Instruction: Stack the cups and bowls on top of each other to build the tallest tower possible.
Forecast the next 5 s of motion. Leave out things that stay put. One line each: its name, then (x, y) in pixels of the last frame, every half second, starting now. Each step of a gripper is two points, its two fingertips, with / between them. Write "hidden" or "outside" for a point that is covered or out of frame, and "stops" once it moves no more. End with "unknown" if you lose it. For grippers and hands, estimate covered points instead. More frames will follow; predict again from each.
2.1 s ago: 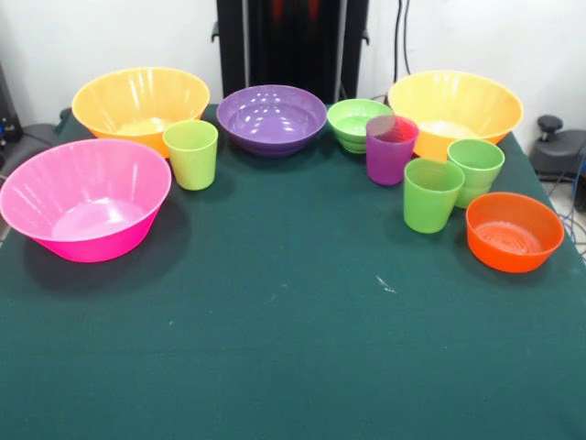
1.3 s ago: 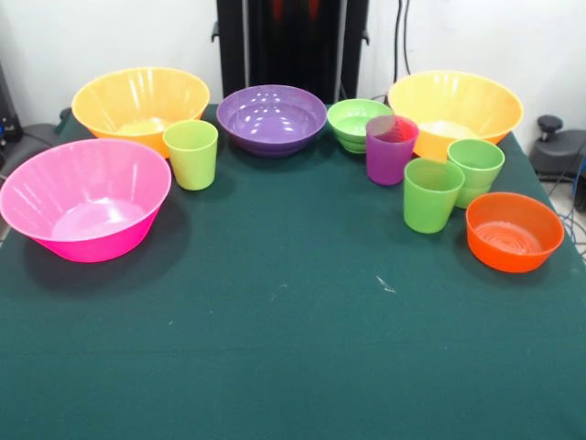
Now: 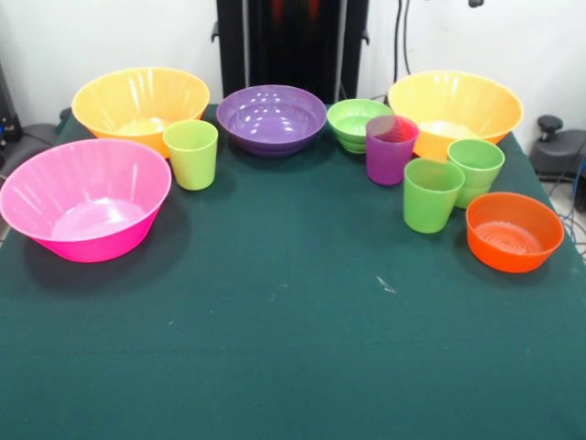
large yellow bowl: (454, 115) (454, 115) (454, 115) (454, 115) (454, 115) (454, 115) (454, 115) (454, 115) (454, 115) (461, 115) (468, 115)
gripper: (474, 4)/outside outside outside outside (455, 4)/outside (429, 32)/(396, 17) (371, 68)/(339, 59) (377, 99)/(348, 92) (379, 115)/(352, 112) (393, 107)/(366, 106) (406, 96)/(380, 97)

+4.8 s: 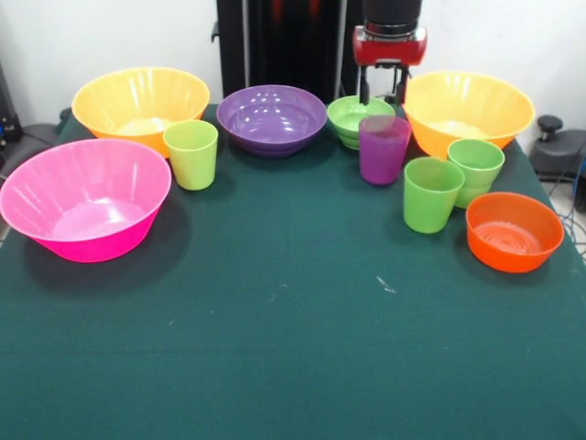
gripper: (399, 104)/(372, 103) (406, 96)/(380, 97) (404, 95)/(378, 95) (403, 93)/(377, 95) (397, 93)/(373, 95) (395, 95)/(371, 97) (391, 94)/(367, 96) (388, 92)/(364, 94) (385, 99)/(361, 102) (379, 109)/(355, 111) (379, 110)/(354, 113)

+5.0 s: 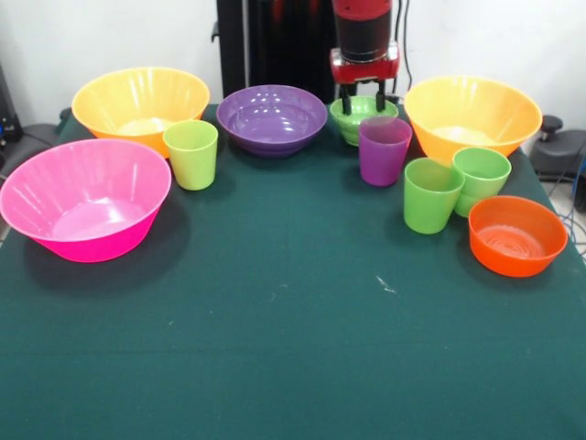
gripper: (379, 110)/(354, 113) (378, 110)/(352, 112) (373, 105)/(347, 107) (365, 108)/(339, 109) (360, 112)/(334, 113) (362, 113)/(336, 114) (364, 122)/(338, 124) (366, 133)/(341, 136) (368, 133)/(343, 136) (372, 132)/(347, 136) (373, 132)/(348, 135)

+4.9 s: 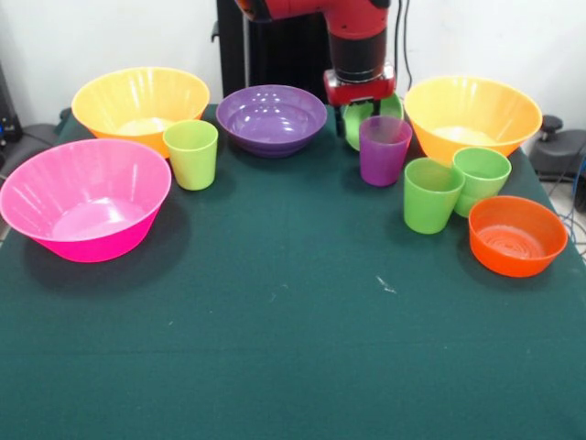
small green bowl: (374, 120) (374, 120) (373, 119) (373, 118) (373, 118) (373, 118) (373, 118) (368, 113) (361, 108) stops
large yellow bowl: (472, 120) (472, 120) (472, 120) (472, 120) (472, 120) (472, 120) (472, 120) (463, 118) (453, 113) (450, 111) (455, 113)
gripper: (372, 132)/(348, 136) (376, 130)/(351, 134) (373, 115)/(346, 117) (370, 105)/(342, 106) (387, 97)/(360, 99) (413, 74)/(386, 75) (412, 79)/(385, 80) (408, 99)/(383, 100) (403, 100)/(378, 102) stops

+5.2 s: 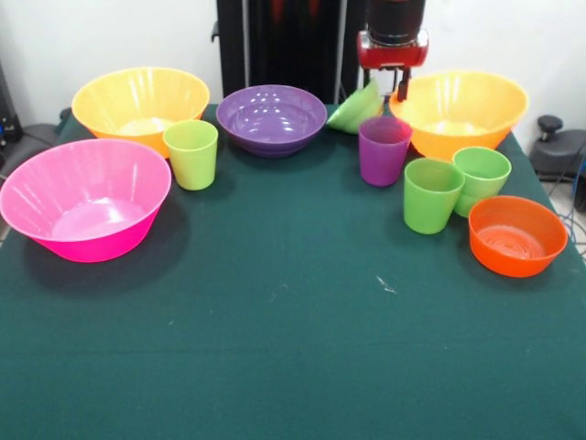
small green bowl: (358, 109) (362, 108) (357, 104) (355, 100) (349, 86) (347, 88) (351, 101) (361, 119) (365, 125) (341, 139) (319, 143)
shallow purple bowl: (272, 120) (267, 120) (257, 120) stops
gripper: (399, 100)/(374, 101) (385, 95)/(385, 95) (385, 95)/(385, 95) (385, 93)/(385, 93) (378, 74)/(378, 74) (377, 76)/(377, 76) (381, 93)/(381, 93) (397, 110)/(397, 110) (402, 117)/(402, 117) (369, 131)/(369, 131) (351, 133)/(351, 133)

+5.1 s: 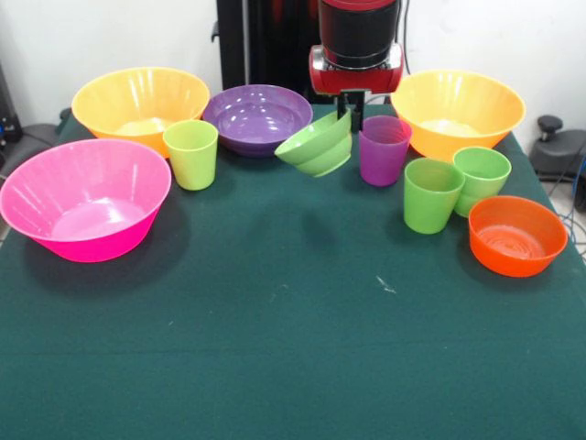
small green bowl: (317, 144) (327, 127) (338, 124) (336, 136) (328, 144) (319, 152) (324, 166) (354, 210) (382, 243) (366, 248) (338, 240)
gripper: (351, 133)/(351, 133) (363, 115)/(363, 115) (374, 111)/(374, 111) (370, 123)/(370, 123) (360, 131)/(360, 131) (350, 135)/(350, 135) (357, 150)/(357, 150) (388, 195)/(388, 195) (423, 230)/(423, 230) (405, 233)/(405, 233) (371, 219)/(371, 219)

